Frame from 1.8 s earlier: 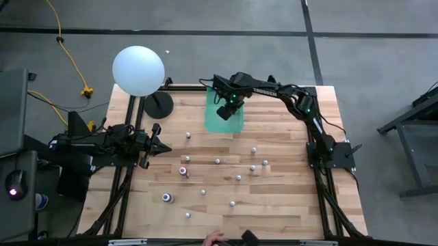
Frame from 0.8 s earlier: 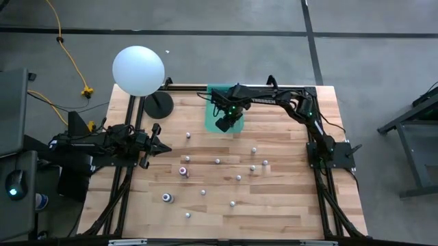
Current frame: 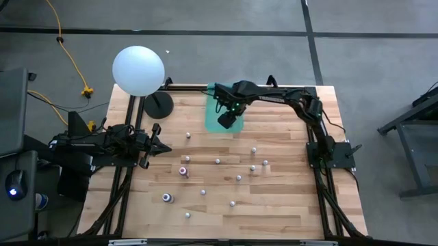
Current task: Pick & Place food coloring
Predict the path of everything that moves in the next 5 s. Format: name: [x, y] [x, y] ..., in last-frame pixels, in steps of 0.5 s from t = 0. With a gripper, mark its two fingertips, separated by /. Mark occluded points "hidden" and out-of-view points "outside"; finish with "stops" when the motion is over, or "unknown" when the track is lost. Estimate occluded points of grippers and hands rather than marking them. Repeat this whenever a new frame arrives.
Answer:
small food coloring bottle: [254, 150] [254, 150] [254, 150] [254, 150] [254, 150] [254, 150] [251, 148] [245, 145] [239, 137] hidden hidden
robot's right gripper: [231, 119]/[236, 115] [247, 119]/[251, 113] [264, 137]/[268, 131] [258, 150]/[260, 144] [256, 152]/[257, 146] [254, 154]/[254, 148] [254, 151]/[254, 148] [249, 149]/[250, 148] [238, 138]/[239, 136] [229, 122]/[230, 120] [221, 117]/[222, 116]

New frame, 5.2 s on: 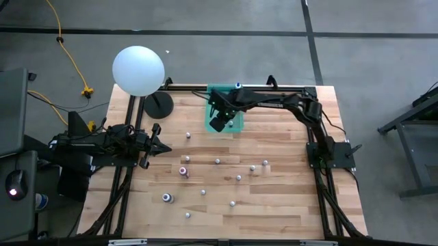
robot's right gripper: [222, 118]/[223, 117] [224, 121]/[225, 119] [224, 122]/[226, 120] [224, 123]/[226, 120] [223, 120]/[227, 115] [222, 108]/[226, 102] [222, 118]/[224, 110] [251, 136]/[253, 128] [280, 150]/[282, 143] [275, 165]/[275, 158] [269, 166]/[267, 159]

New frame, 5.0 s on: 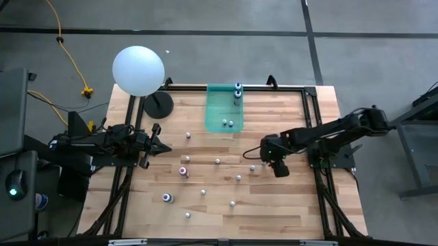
small food coloring bottle: [265, 163] [265, 163] [264, 163] [255, 156] [244, 142] hidden hidden hidden hidden hidden hidden
robot's right gripper: [269, 166]/[267, 159] [265, 166]/[263, 160] [264, 163]/[264, 161] [256, 158]/[256, 155] [244, 144]/[244, 141] [227, 122]/[227, 119] [231, 111]/[232, 108] [238, 116]/[239, 114] [236, 120]/[237, 117] [235, 121]/[235, 118] [234, 123]/[235, 121]

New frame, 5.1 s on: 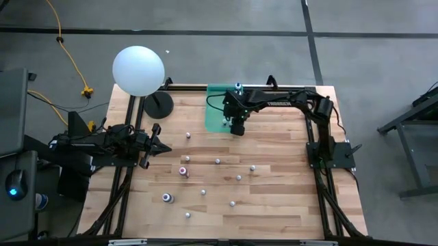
small food coloring bottle: [218, 162] [218, 162] [218, 162] [218, 162] [218, 162] [218, 162] [218, 162] [218, 162] [218, 162] [217, 160] [214, 151]
robot's right gripper: [234, 123]/[235, 120] [235, 124]/[235, 120] [235, 122]/[236, 116] [235, 119]/[237, 112] [239, 132]/[239, 125] [240, 151]/[238, 144] [229, 158]/[227, 152] [221, 163]/[219, 157] [219, 165]/[217, 159] [218, 163]/[217, 160] [215, 161]/[214, 158]

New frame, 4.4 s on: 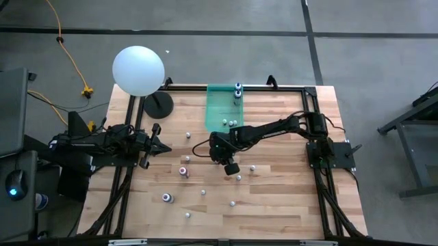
small food coloring bottle: [218, 162] [215, 153] [211, 144] hidden hidden hidden hidden hidden hidden hidden [220, 122]
robot's right gripper: [218, 163]/[217, 160] [216, 162]/[215, 159] [211, 148]/[211, 146] [213, 119]/[214, 117] [222, 113]/[223, 111] [218, 116]/[219, 115] [219, 119]/[220, 118] [220, 120]/[221, 118] [219, 120]/[222, 117] [217, 117]/[220, 113] [202, 105]/[204, 100]

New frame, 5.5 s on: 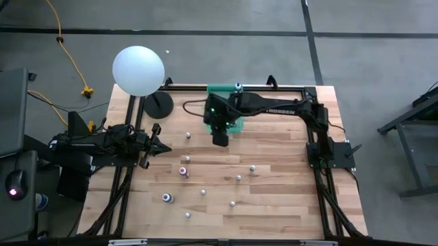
small food coloring bottle: [253, 168] [253, 168] [253, 168] [253, 168] [253, 168] [253, 168] [253, 168] [251, 165] [242, 149] [232, 134] [225, 121]
robot's right gripper: [212, 134]/[212, 129] [246, 154]/[246, 148] [262, 170]/[260, 165] [257, 169]/[254, 164] [255, 171]/[252, 163] [254, 170]/[252, 164] [253, 170]/[252, 165] [253, 168]/[252, 166] [244, 155]/[243, 153] [233, 129]/[234, 127] [225, 121]/[226, 119]

